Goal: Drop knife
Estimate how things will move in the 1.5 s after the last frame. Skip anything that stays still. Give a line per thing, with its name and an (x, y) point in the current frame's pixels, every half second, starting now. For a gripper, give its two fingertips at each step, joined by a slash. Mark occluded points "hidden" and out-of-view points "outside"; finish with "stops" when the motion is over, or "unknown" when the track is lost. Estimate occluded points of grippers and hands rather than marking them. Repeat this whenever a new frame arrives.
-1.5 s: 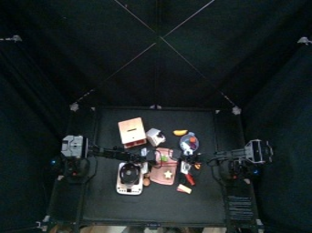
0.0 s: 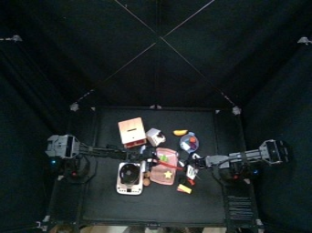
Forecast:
red toy knife: (170, 165) (176, 167) (183, 169) (187, 165)
right gripper: (181, 167)/(180, 170) (187, 161)/(184, 172) (194, 156)/(189, 174) (195, 155)/(191, 173)

